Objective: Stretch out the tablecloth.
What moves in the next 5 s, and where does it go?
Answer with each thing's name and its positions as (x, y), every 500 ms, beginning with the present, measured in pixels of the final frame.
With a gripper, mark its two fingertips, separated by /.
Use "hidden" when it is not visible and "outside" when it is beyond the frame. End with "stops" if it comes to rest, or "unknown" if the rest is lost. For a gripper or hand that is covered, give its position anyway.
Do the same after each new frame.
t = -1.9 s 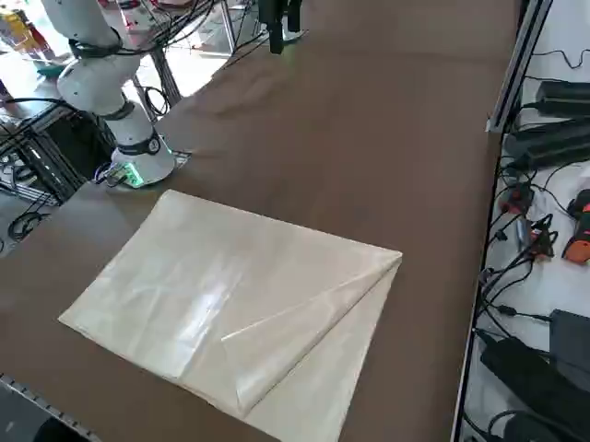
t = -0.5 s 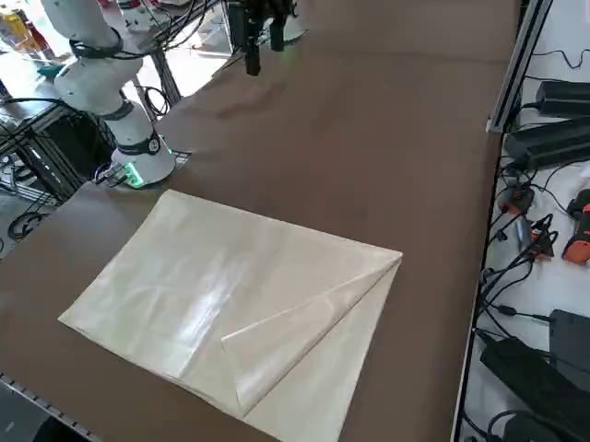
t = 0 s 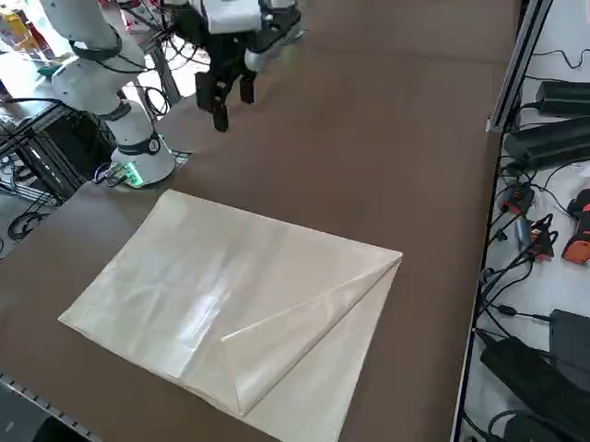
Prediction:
gripper: (222, 130)/(248, 103) (211, 233)/(229, 199) (234, 294)/(240, 261) (251, 330)/(246, 300) (251, 346)/(242, 318) (255, 349)/(244, 322) (259, 352)/(247, 325) (261, 355)/(250, 329) (260, 351)/(255, 339) (258, 345)/(258, 345) (264, 337)/(264, 337)

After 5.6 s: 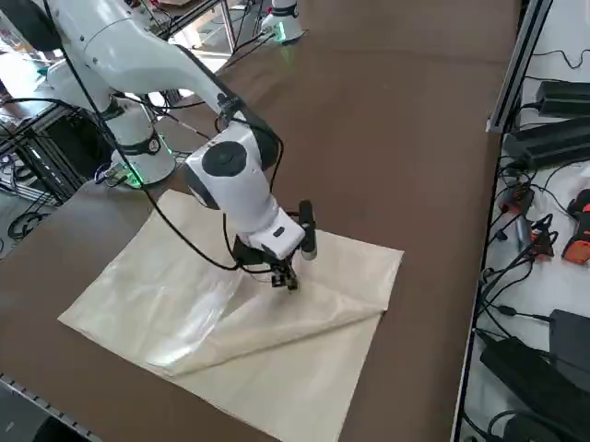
cream plastic tablecloth: (242, 308) (244, 305) (246, 302) (248, 298) (252, 293) (256, 287) (259, 283) (261, 280) (264, 277) (266, 274) (267, 273)
gripper: (292, 283)/(292, 283) (317, 235)/(317, 234) (332, 206)/(332, 206) (346, 196)/(347, 195) (365, 188)/(365, 187) (386, 170)/(386, 170) (395, 164)/(395, 164) (408, 157)/(408, 156) (419, 152)/(419, 151) (422, 150)/(422, 150) (423, 148)/(423, 148)

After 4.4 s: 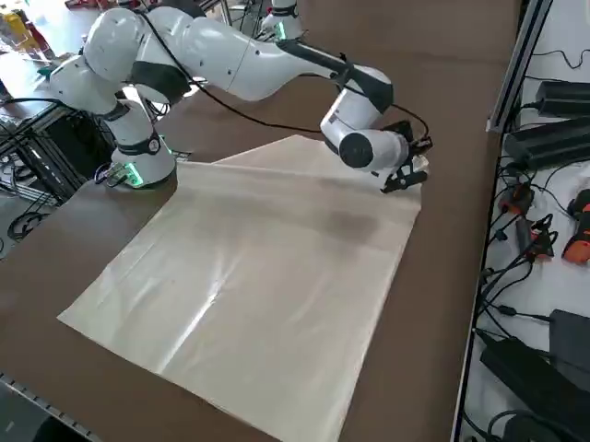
gripper: (420, 151)/(421, 151) (423, 149)/(423, 149) (425, 142)/(425, 142) (428, 141)/(429, 141) (427, 145)/(433, 143) (428, 143)/(435, 141) (424, 148)/(443, 141) (412, 145)/(439, 125) (376, 145)/(395, 122) (339, 145)/(348, 122) (311, 140)/(312, 120)

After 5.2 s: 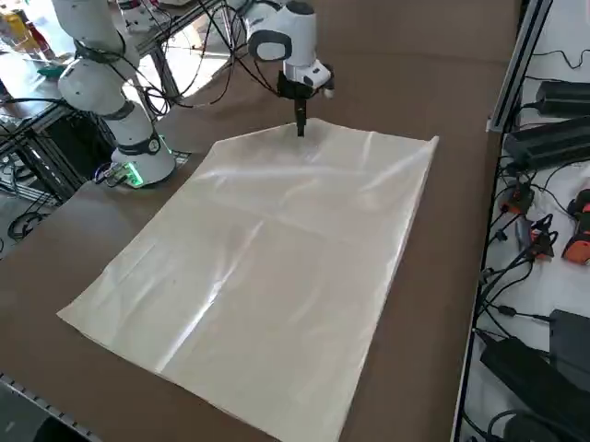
cream plastic tablecloth: (271, 268) (271, 268) (271, 268) (271, 268) (271, 268) (271, 268) (270, 270) (269, 272) (268, 274) (268, 278) (269, 281)
gripper: (301, 136)/(299, 118) (287, 133)/(280, 119) (278, 137)/(268, 125) (278, 139)/(267, 128) (278, 141)/(268, 132) (279, 138)/(278, 137) (288, 144)/(288, 144) (302, 153)/(302, 152) (309, 167)/(309, 167) (315, 186)/(315, 186) (323, 204)/(323, 203)

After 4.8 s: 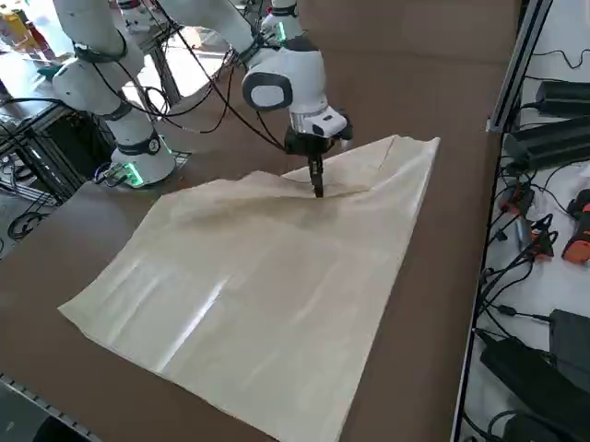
gripper: (320, 194)/(320, 194) (326, 214)/(326, 209) (326, 218)/(327, 199) (317, 203)/(329, 184) (305, 204)/(324, 186) (296, 207)/(316, 191) (294, 208)/(315, 192) (295, 207)/(312, 194) (300, 205)/(306, 201) stops

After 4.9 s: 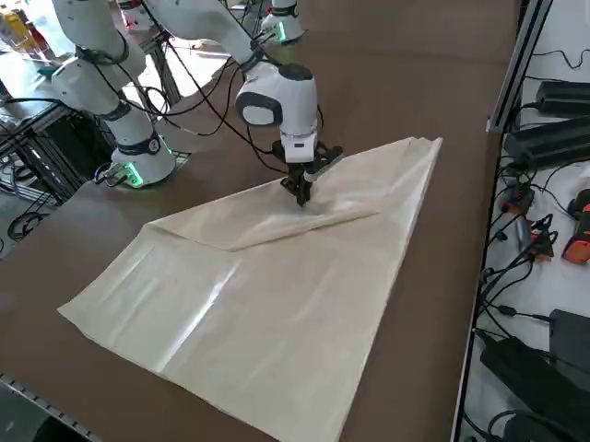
cream plastic tablecloth: (270, 285) (270, 285) (270, 285) (271, 284) (275, 279) (278, 274) (281, 269) (280, 267) (278, 265) (277, 263) (274, 263)
gripper: (303, 202)/(304, 201) (303, 201)/(305, 200) (301, 190)/(302, 190) (302, 176)/(302, 176) (305, 147)/(306, 147) (308, 119)/(308, 119) (297, 105)/(297, 104) (288, 105)/(288, 105) (274, 106)/(275, 105) (261, 105)/(262, 104) (253, 107)/(254, 107)

